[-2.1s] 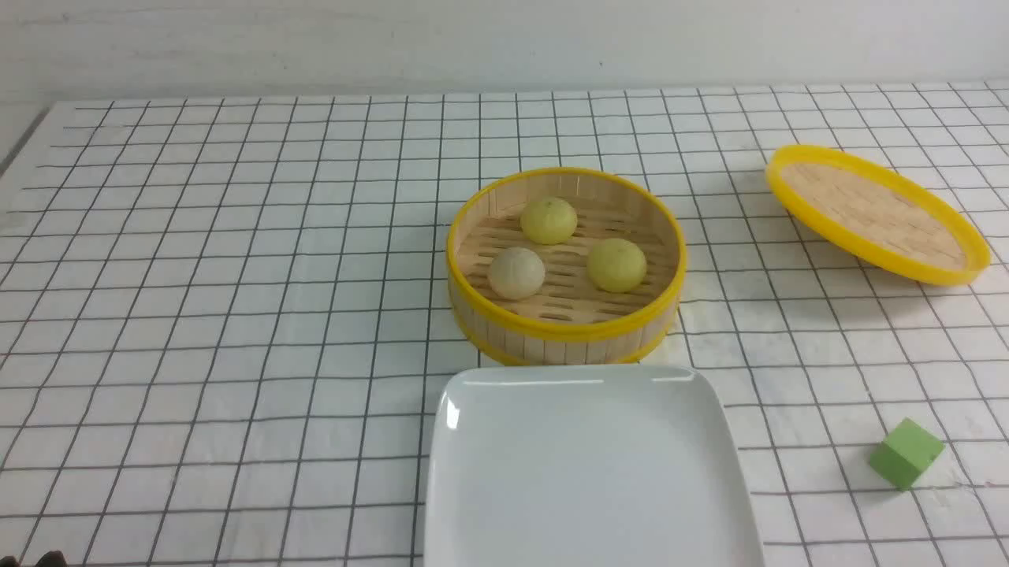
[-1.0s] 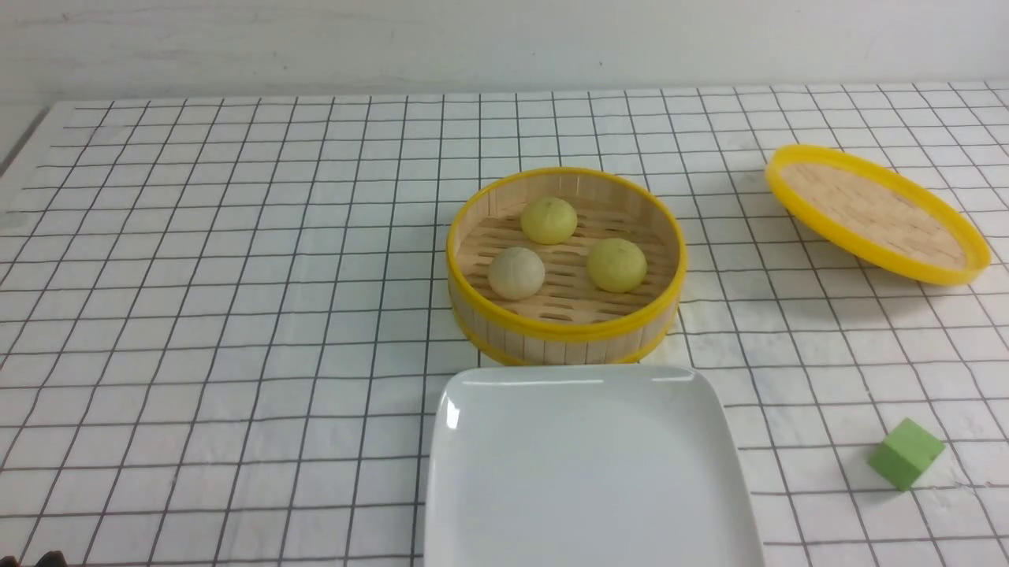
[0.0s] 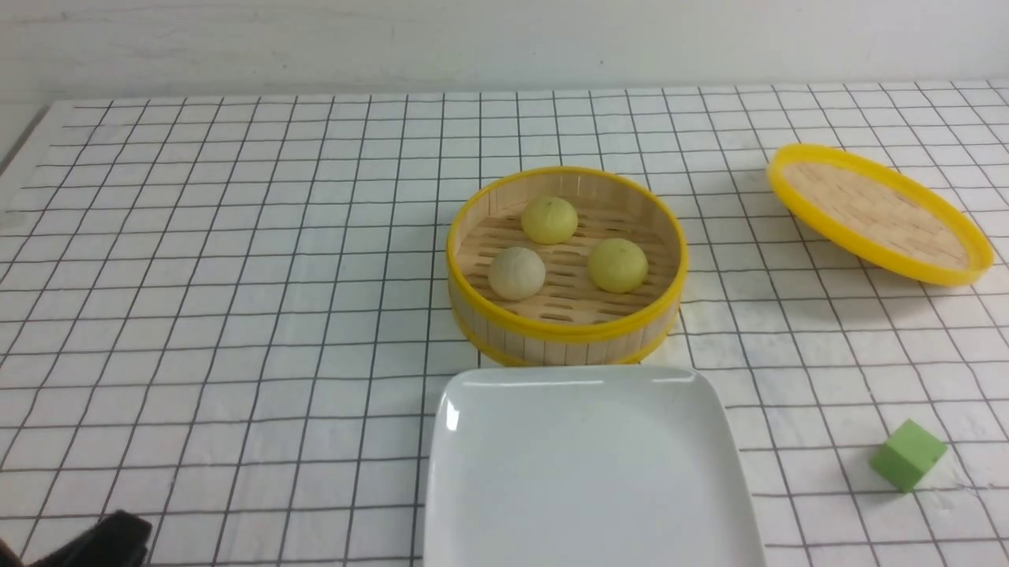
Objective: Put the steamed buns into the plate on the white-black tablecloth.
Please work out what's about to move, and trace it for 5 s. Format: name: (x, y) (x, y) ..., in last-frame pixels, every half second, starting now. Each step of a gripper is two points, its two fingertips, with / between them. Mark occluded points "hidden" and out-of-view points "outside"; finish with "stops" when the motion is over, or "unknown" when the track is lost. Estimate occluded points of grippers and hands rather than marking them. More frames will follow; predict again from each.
yellow steamed bun: (616, 265) (616, 265) (616, 265) (625, 260) (648, 247) (664, 439) (658, 459) (668, 455) stops
white steamed bun: (515, 273) (515, 273) (515, 273) (515, 273) (515, 273) (515, 273) (515, 273) (515, 273) (509, 238) (503, 203) (499, 194)
robot's left gripper: (131, 552)/(134, 530) outside outside outside outside (187, 555)/(221, 541) (190, 506)/(222, 489) (331, 385)/(332, 385) (493, 262)/(547, 262) (496, 268)/(535, 273) (487, 108)/(491, 109)
robot's right gripper: outside outside (764, 320)/(786, 321) (628, 262)/(657, 255) (642, 238)/(644, 238) (669, 419)/(672, 418) (667, 425)/(711, 405) outside outside outside outside

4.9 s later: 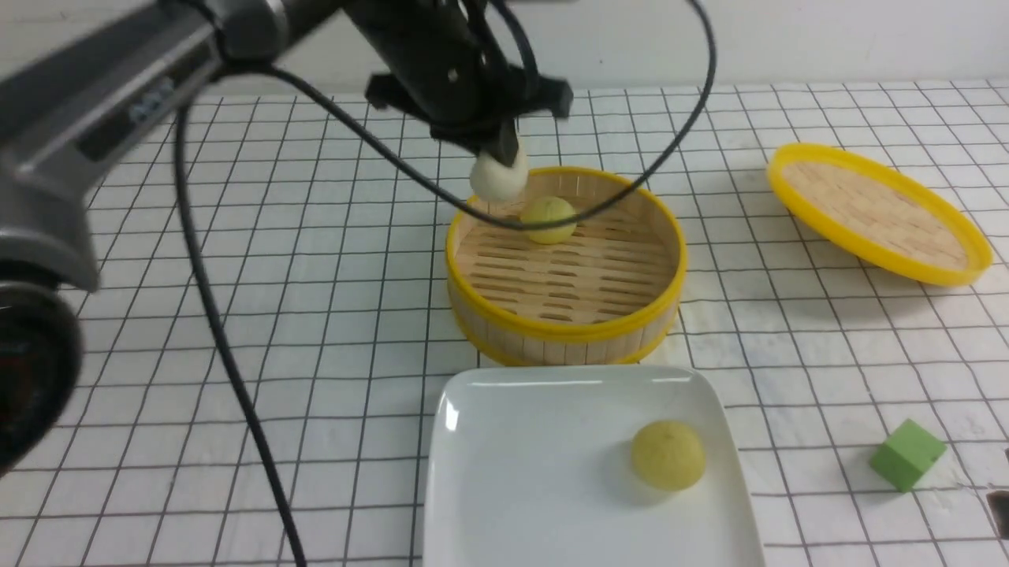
white steamed bun: (498, 175) (500, 273) (502, 372) (516, 411) (541, 422) stops
yellow steamed bun: (549, 221) (549, 221) (549, 221) (549, 221) (549, 221) (550, 221) (541, 171) (521, 288) (500, 539) (512, 541) (500, 534)
robot's left gripper: (506, 161)/(509, 161) (450, 293)/(454, 294) (495, 437)/(529, 445) (458, 269)/(512, 281) (534, 184)/(579, 187) (520, 199)/(572, 204) (549, 217)/(552, 217) (494, 30)/(498, 30) (498, 524)/(505, 526) (512, 488)/(567, 503) (529, 410)/(561, 418)
robot's right gripper: outside outside (1007, 464)/outside (1004, 465)/outside (1000, 466)/outside (995, 464)/outside (994, 463)/outside (989, 470)/outside (987, 469)/outside outside outside

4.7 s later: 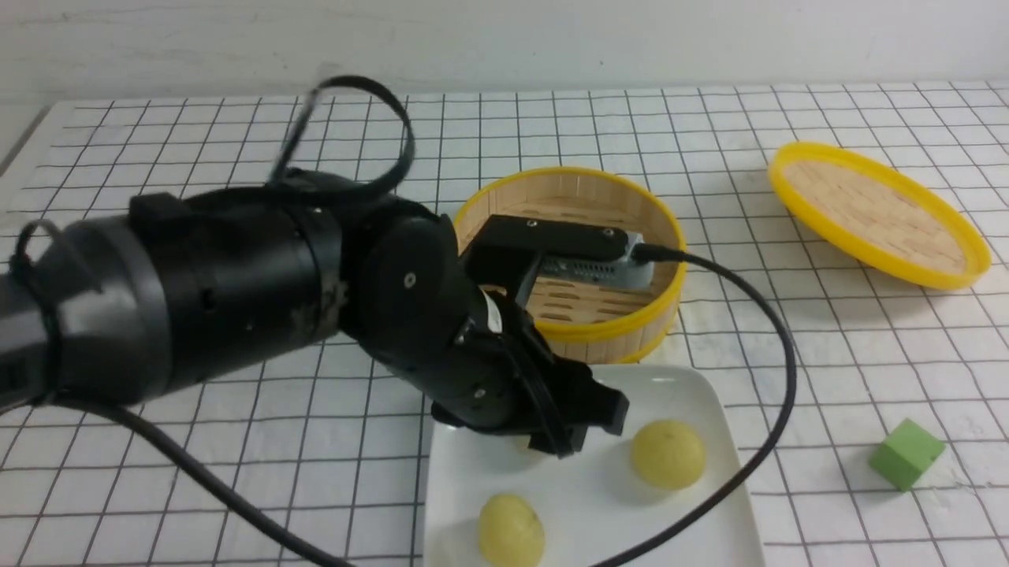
yellow steamed bun: (511, 531) (490, 537) (479, 540) stops
robot's left gripper: (523, 422)/(581, 438) (539, 412)/(540, 412) (523, 412)/(524, 413) (500, 428)/(503, 429) (443, 397)/(446, 398) (212, 322)/(216, 323) (172, 425)/(177, 426) (195, 479)/(201, 480) (92, 532)/(101, 533) outside outside

